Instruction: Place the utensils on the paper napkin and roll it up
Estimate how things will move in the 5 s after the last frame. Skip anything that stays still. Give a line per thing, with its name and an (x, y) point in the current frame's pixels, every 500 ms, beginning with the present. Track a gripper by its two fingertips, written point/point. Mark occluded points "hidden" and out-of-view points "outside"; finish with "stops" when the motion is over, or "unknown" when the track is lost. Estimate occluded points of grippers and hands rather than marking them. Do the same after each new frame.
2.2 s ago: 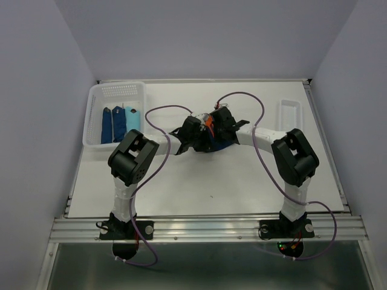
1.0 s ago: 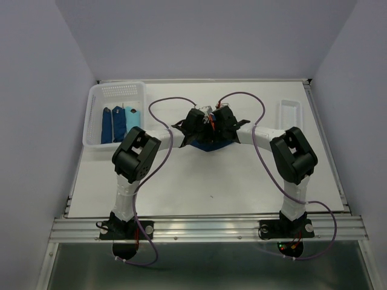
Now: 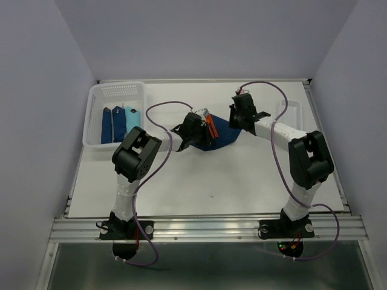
dark blue paper napkin: (215, 133) (215, 133) (214, 133) (213, 133) (211, 134) (209, 135) (208, 135) (207, 135) stops
robot's left gripper: (215, 142)/(215, 142) (215, 143)/(215, 143) (215, 143)/(215, 143) (214, 144)/(214, 144) (214, 144)/(214, 144) (214, 144)/(214, 144) (214, 144)/(214, 144) (213, 144)/(213, 144) (210, 148)/(210, 148) (203, 150)/(203, 150) (200, 147)/(200, 147)
robot's right gripper: (231, 123)/(232, 123) (238, 128)/(243, 129) (238, 127)/(239, 127) (238, 128)/(238, 128) (223, 130)/(223, 130) (214, 129)/(214, 129) (207, 131)/(207, 131) (205, 135)/(205, 135) stops

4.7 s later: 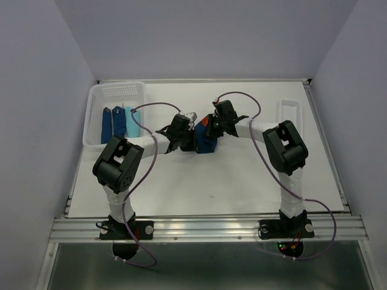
robot's left gripper: (200, 148)/(200, 148) (201, 147)/(201, 147) (205, 149)/(205, 149) (206, 150)/(206, 150) (206, 149)/(206, 149) (206, 150)/(206, 150) (206, 150)/(206, 150) (199, 142)/(199, 142) (206, 138)/(206, 138) (205, 141)/(205, 141) (204, 143)/(204, 143)
robot's right gripper: (204, 135)/(204, 135) (204, 135)/(204, 135) (204, 135)/(204, 135) (206, 134)/(206, 134) (206, 132)/(206, 132) (203, 131)/(203, 131) (201, 134)/(201, 134) (201, 134)/(201, 134) (201, 134)/(201, 134) (201, 134)/(201, 134) (203, 124)/(208, 124)

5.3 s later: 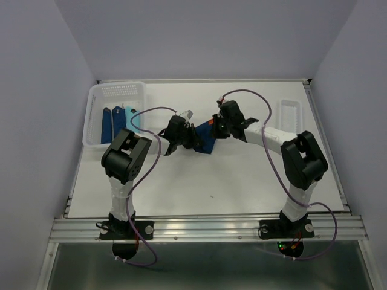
robot's left gripper: (204, 143)/(204, 143) (204, 143)/(204, 143) (203, 143)/(203, 143) (204, 122)/(204, 122) (195, 132)/(203, 131) (197, 132)/(198, 132) (197, 132)/(197, 132) (197, 131)/(197, 131) (197, 129)/(197, 129) (195, 130)/(195, 130) (194, 132)/(194, 132)
robot's right gripper: (209, 136)/(209, 136) (205, 144)/(205, 144) (205, 147)/(205, 147) (204, 147)/(204, 147) (205, 147)/(205, 147) (205, 147)/(205, 147) (205, 147)/(205, 147) (208, 146)/(209, 145) (207, 144)/(209, 144) (208, 145)/(209, 144) (207, 141)/(209, 141)

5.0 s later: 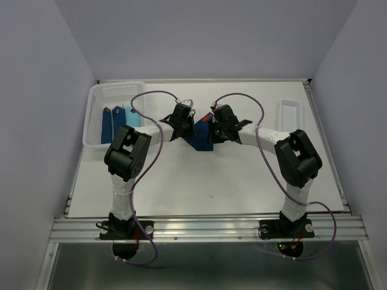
robot's left gripper: (194, 132)/(194, 132) (194, 132)/(194, 132) (194, 128)/(195, 128) (200, 125)/(201, 125) (193, 121)/(200, 121) (206, 117)/(206, 117) (209, 128)/(209, 128) stops
robot's right gripper: (207, 141)/(208, 141) (206, 146)/(207, 145) (205, 145)/(207, 145) (206, 145)/(207, 145) (206, 145)/(207, 145) (208, 147)/(209, 147) (211, 149)/(211, 149) (212, 151)/(212, 150) (214, 149)/(214, 149) (207, 135)/(207, 135) (208, 142)/(208, 142)

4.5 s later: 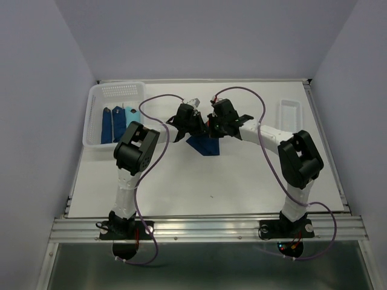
robot's left gripper: (209, 129)/(209, 129) (209, 129)/(209, 129) (207, 127)/(207, 127) (187, 118)/(202, 118) (182, 131)/(193, 131) (192, 133)/(192, 133) (200, 129)/(200, 129) (197, 129)/(201, 129) (181, 131)/(197, 130) (180, 134)/(196, 133) (189, 134)/(197, 133)

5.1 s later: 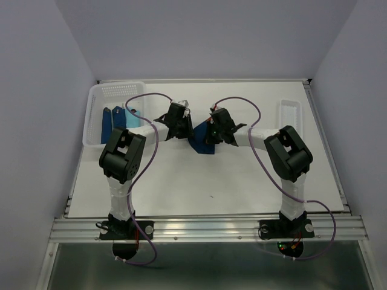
dark blue paper napkin: (203, 137) (204, 137) (208, 137) (211, 138) (213, 139) (215, 141) (217, 143) stops
orange plastic knife: (209, 129) (209, 129) (209, 129) (211, 131) (212, 133) (214, 135) (216, 137) stops
robot's left gripper: (191, 134)/(195, 134) (196, 132)/(196, 132) (207, 132)/(207, 132) (208, 133)/(208, 133) (209, 133)/(209, 133) (216, 137)/(216, 137) (220, 142)/(220, 142) (222, 144)/(222, 144) stops
robot's right gripper: (205, 141)/(205, 141) (205, 141)/(205, 141) (205, 141)/(206, 141) (208, 142)/(208, 142) (208, 145)/(208, 145) (211, 150)/(211, 150) (211, 152)/(211, 152) (215, 152)/(216, 152) (224, 139)/(226, 139) (222, 148)/(224, 148) (221, 147)/(222, 147)

